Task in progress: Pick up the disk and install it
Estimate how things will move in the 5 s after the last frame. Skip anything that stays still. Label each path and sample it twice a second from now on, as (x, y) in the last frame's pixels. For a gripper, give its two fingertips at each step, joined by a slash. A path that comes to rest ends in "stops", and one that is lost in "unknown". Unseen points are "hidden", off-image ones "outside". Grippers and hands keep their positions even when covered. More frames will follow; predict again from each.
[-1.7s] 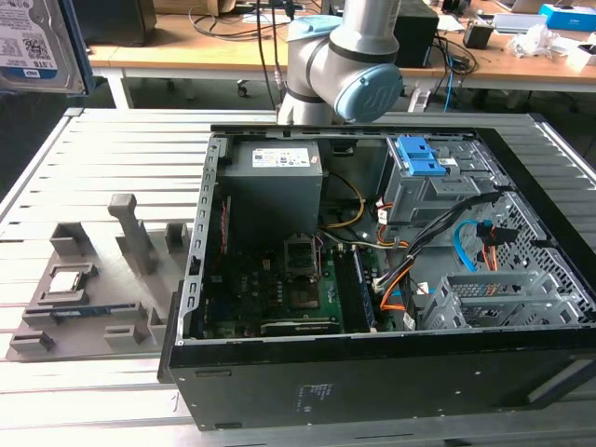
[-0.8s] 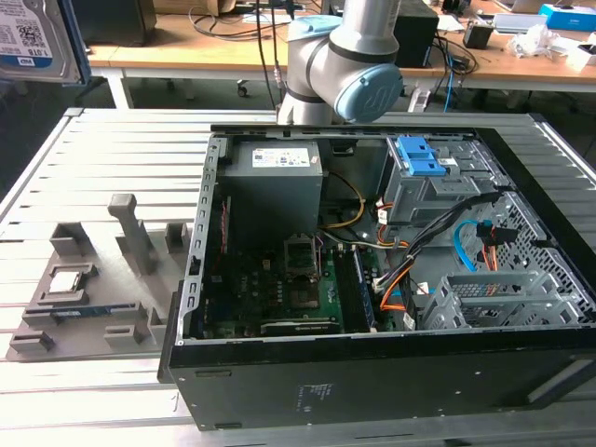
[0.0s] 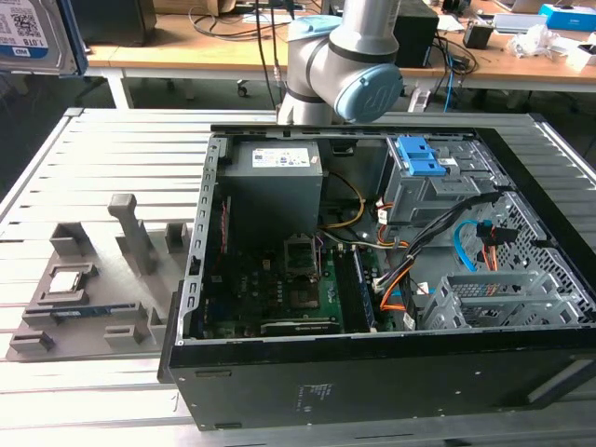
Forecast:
hard disk in blue caddy: (24, 21) (22, 16) (20, 13) (20, 12) (38, 13) (57, 13) (75, 13) (93, 13) (112, 14) (130, 14) (149, 15)

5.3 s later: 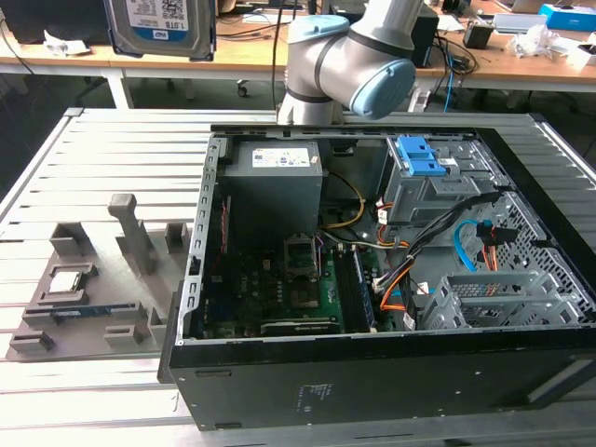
hard disk in blue caddy: (160, 15) (171, 15) (181, 16) (192, 16) (200, 17) (204, 18) (208, 19) (212, 20) (218, 21) (229, 22) (236, 23)

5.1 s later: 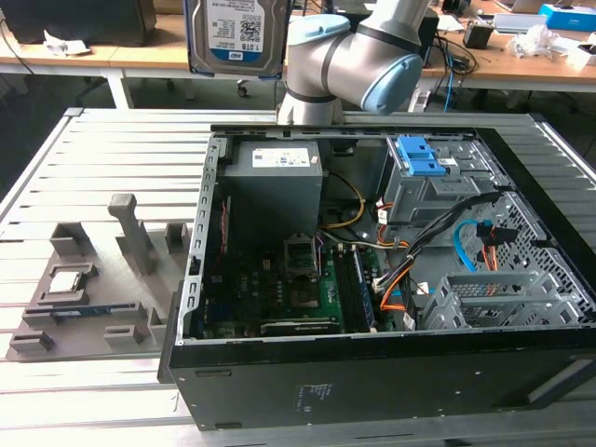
hard disk in blue caddy: (237, 23) (243, 26) (250, 30) (259, 36) (269, 42) (278, 47) (279, 54) (280, 60) (280, 66) (281, 72) (282, 77)
gripper: outside outside (241, 0)/(241, 10) (257, 8)/(258, 18) (261, 19)/(262, 29) (262, 27)/(263, 37) (262, 34)/(264, 45) (263, 41)/(265, 52) (264, 47)/(266, 59) (265, 55)/(267, 67) (266, 62)/(268, 74)

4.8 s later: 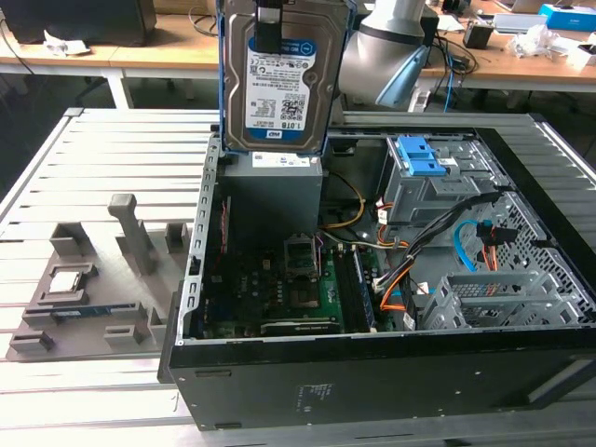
hard disk in blue caddy: (281, 75) (283, 81) (285, 87) (286, 91) (295, 94) (308, 98) (333, 102) (350, 110) (363, 120) (369, 137) (374, 154)
gripper: (266, 59)/(268, 71) (267, 65)/(269, 78) (269, 71)/(271, 84) (271, 76)/(273, 90) (275, 80)/(278, 94) (292, 82)/(296, 96) (315, 85)/(319, 98) (341, 90)/(347, 103) (348, 101)/(354, 115) (352, 113)/(360, 128) (359, 128)/(366, 144)

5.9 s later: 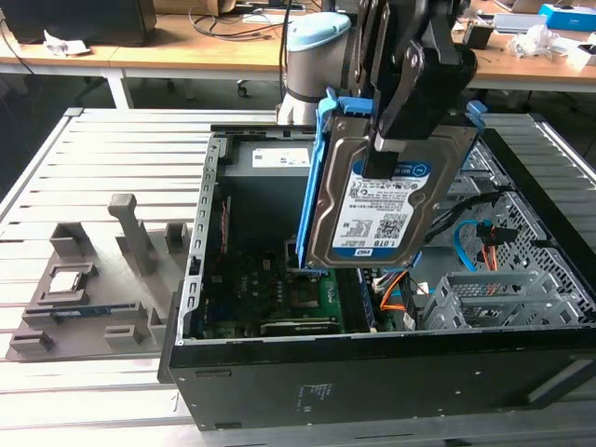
hard disk in blue caddy: (385, 185) (386, 187) (388, 188) (389, 190) (411, 193) (439, 197) (467, 201) (500, 206) (534, 210) (567, 213) (569, 215)
gripper: (369, 160)/(378, 180) (373, 176)/(383, 198) (371, 167)/(379, 191) (373, 168)/(380, 192) (385, 169)/(393, 193) (416, 172)/(426, 196) (451, 176)/(463, 200) (476, 178)/(489, 202) (514, 180)/(530, 204) (557, 180)/(575, 203) (566, 179)/(585, 202)

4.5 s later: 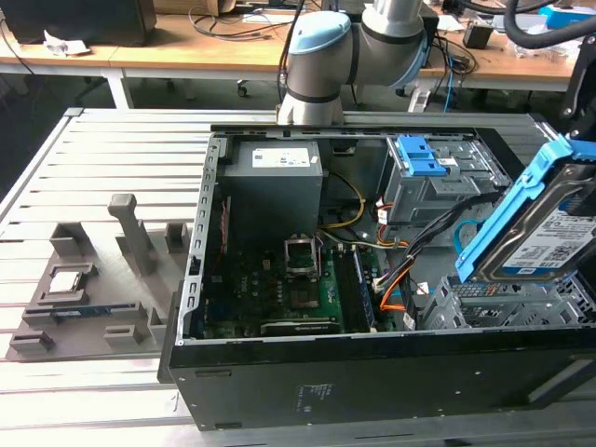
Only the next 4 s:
hard disk in blue caddy: (567, 213) (569, 215) (570, 216) (572, 217) (569, 222) (560, 232) (552, 240) (542, 250) (534, 258)
gripper: (557, 180)/(575, 203) (566, 179)/(585, 202) (566, 179)/(585, 202) (567, 179)/(585, 202) (560, 187)/(578, 209) (553, 194)/(570, 216) (547, 201)/(564, 224) (541, 210)/(557, 233) (535, 220)/(550, 242)

